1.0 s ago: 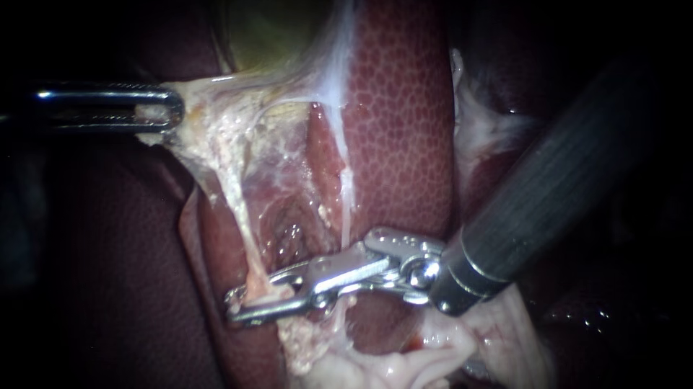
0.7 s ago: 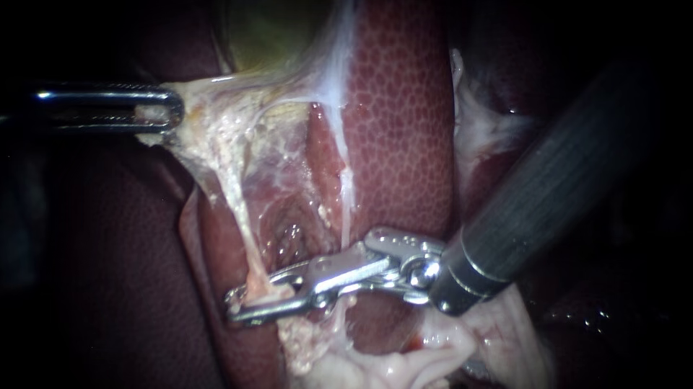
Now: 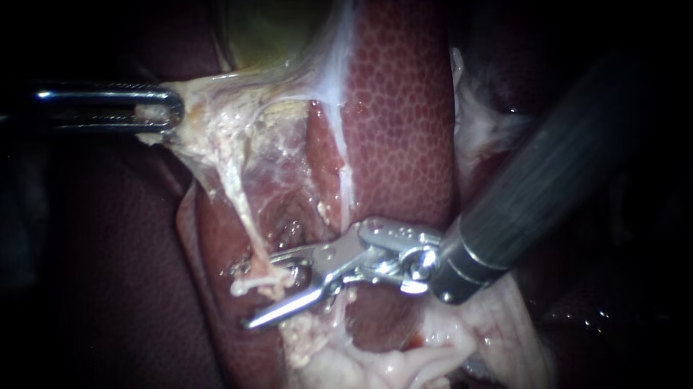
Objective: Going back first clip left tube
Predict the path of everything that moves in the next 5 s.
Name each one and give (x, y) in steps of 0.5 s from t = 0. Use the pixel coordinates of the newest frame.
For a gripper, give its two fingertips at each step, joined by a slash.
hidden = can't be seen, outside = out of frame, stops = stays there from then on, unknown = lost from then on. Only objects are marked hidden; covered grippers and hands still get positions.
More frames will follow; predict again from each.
white surgical clip: (261, 283) (270, 273) (236, 292) (260, 258) (267, 269) (257, 310) (230, 305) (223, 283) (227, 285) (242, 274) (254, 271)
cream-coloured duct with fatty tissue: (244, 211) (247, 207) (228, 212) (238, 199) (244, 204) (238, 219) (225, 216) (223, 210) (225, 210) (232, 206) (236, 204)
right gripper: (234, 270)/(245, 326) (243, 260)/(253, 317) (209, 278)/(221, 336) (234, 247)/(242, 297) (240, 256)/(249, 310) (227, 294)/(240, 357) (199, 290)/(215, 353) (195, 269)/(207, 334) (201, 275)/(203, 322) (221, 269)/(222, 305) (243, 259)/(249, 295)

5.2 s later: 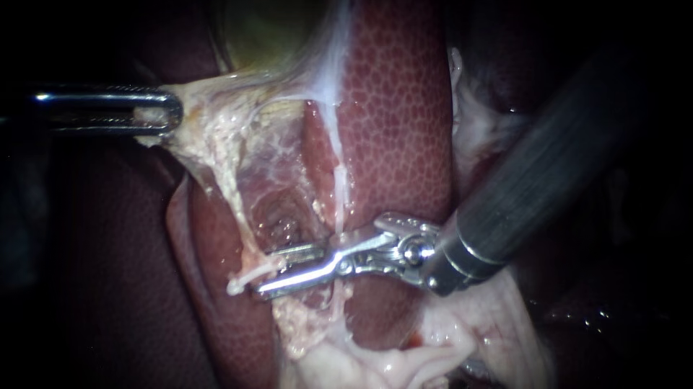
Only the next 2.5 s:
white surgical clip: (256, 274) (259, 285) (260, 286) (261, 286) (278, 290) (300, 293)
cream-coloured duct with fatty tissue: (236, 205) (239, 213) (240, 213) (241, 214) (264, 221) (293, 229)
left gripper: (181, 105)/(179, 119) (180, 105)/(178, 119) (181, 105)/(179, 119) (183, 105)/(181, 119) (214, 118)/(212, 132) (270, 141)/(268, 154)
right gripper: (249, 257)/(258, 293) (279, 246)/(289, 298) (340, 221)/(356, 281) (395, 197)/(417, 263) (410, 190)/(430, 256) (410, 192)/(431, 258)

